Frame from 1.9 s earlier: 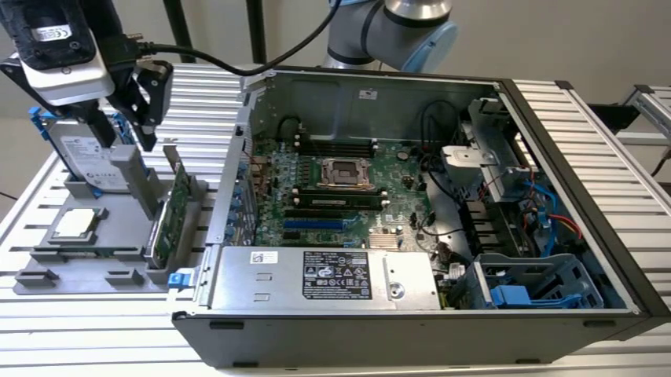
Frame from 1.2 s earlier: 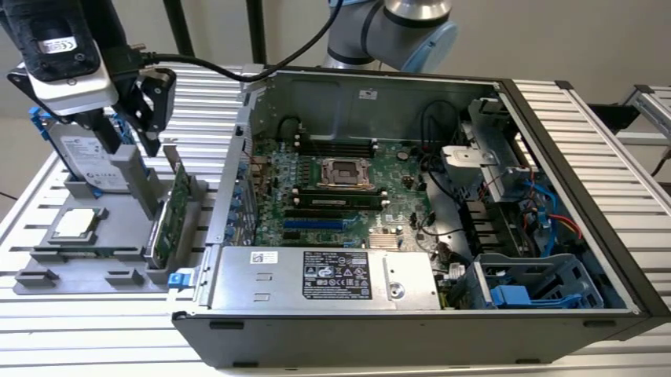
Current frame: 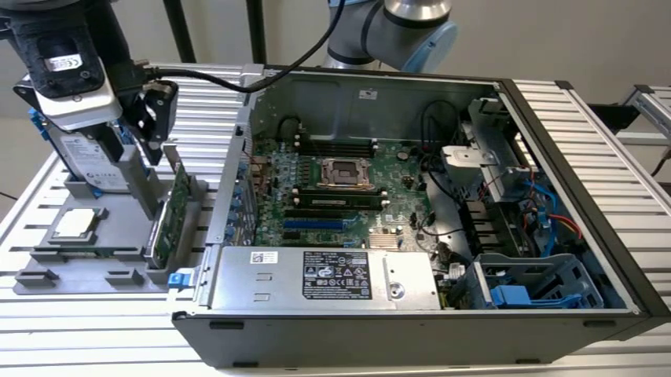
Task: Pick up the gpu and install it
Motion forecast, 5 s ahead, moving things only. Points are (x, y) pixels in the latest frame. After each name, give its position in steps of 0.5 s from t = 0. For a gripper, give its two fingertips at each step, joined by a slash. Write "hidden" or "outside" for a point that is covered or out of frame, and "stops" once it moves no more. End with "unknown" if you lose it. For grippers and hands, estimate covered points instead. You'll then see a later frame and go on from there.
gripper: (175, 156)/(97, 151) (176, 159)/(99, 154) (177, 163)/(100, 158) (178, 166)/(102, 161) (178, 169)/(103, 165) (179, 173)/(105, 168) (180, 176)/(106, 171) (181, 179)/(108, 174) (182, 182)/(109, 177) (183, 185)/(111, 180) (183, 188)/(112, 183)

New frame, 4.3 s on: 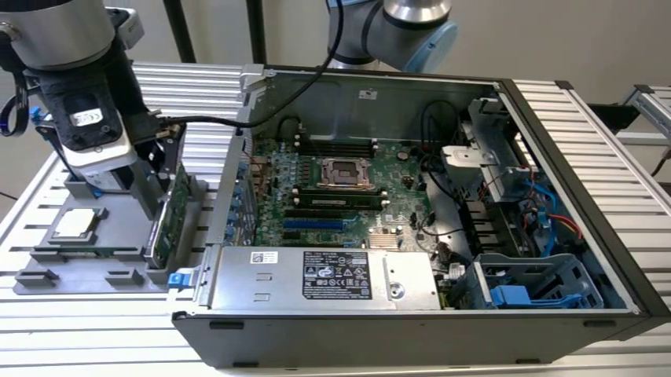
gripper: (182, 184)/(110, 179) (183, 187)/(111, 182) (183, 190)/(112, 185) (184, 194)/(114, 189) (185, 197)/(116, 192) (186, 200)/(118, 195) (187, 203)/(119, 198) (188, 205)/(121, 201) (189, 208)/(123, 203) (190, 211)/(125, 206) (191, 213)/(126, 209)

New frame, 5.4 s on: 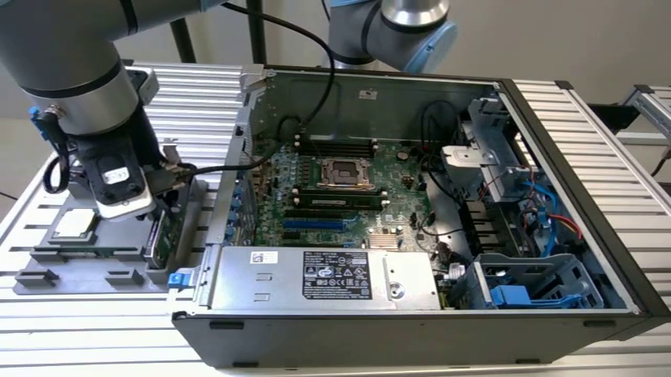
gripper: (192, 215)/(127, 211) (193, 217)/(129, 213) (194, 219)/(130, 215) (194, 221)/(131, 216) (194, 221)/(131, 217) (194, 221)/(131, 217) (166, 224)/(166, 224) stops

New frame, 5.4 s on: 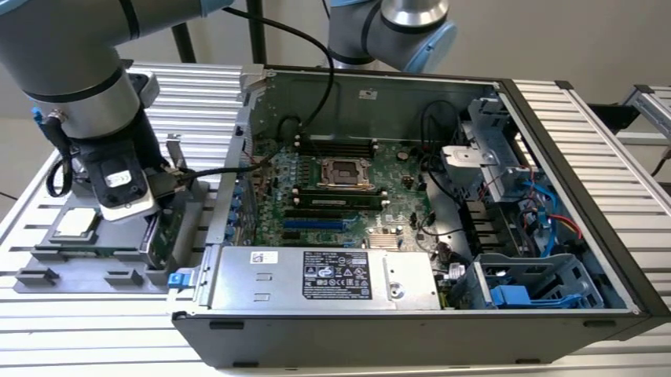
green graphics card: (165, 213) (162, 207) (161, 204) (160, 203) (160, 203) (160, 202) (159, 199) (158, 195) (156, 190) (154, 186) (153, 182)
gripper: (163, 220)/(163, 220) (161, 215)/(161, 215) (160, 212)/(160, 212) (160, 212)/(160, 212) (160, 212)/(160, 212) (159, 211)/(159, 211) (158, 205)/(158, 205) (157, 198)/(157, 198) (156, 194)/(156, 194) (154, 190)/(154, 190) (152, 186)/(152, 186)

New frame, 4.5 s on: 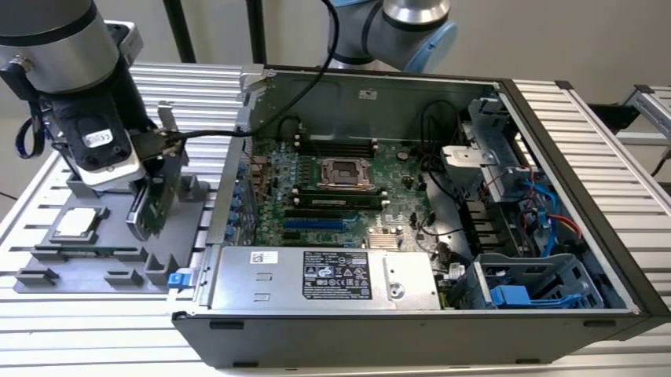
green graphics card: (154, 186) (153, 182) (152, 179) (151, 176) (150, 174) (149, 172) (148, 170) (147, 168) (146, 166) (145, 163) (144, 160)
gripper: (154, 190)/(154, 190) (152, 186)/(152, 186) (151, 184)/(151, 184) (150, 181)/(150, 181) (149, 179)/(149, 179) (148, 177)/(148, 177) (147, 176)/(147, 176) (146, 174)/(146, 174) (145, 172)/(145, 172) stops

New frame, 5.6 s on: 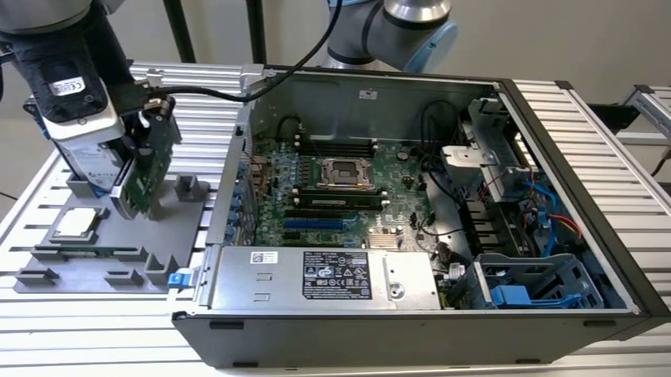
green graphics card: (143, 157) (141, 153) (140, 149) (138, 146) (136, 138) (133, 132) (131, 127) (128, 121) (125, 115) (122, 110) (120, 104)
gripper: (141, 164)/(141, 164) (140, 162)/(140, 162) (138, 157)/(138, 157) (135, 153)/(135, 153) (132, 147)/(132, 147) (130, 141)/(130, 141) (127, 136)/(127, 136) (124, 131)/(124, 131) (122, 125)/(122, 125) (119, 119)/(119, 119) (115, 112)/(115, 112)

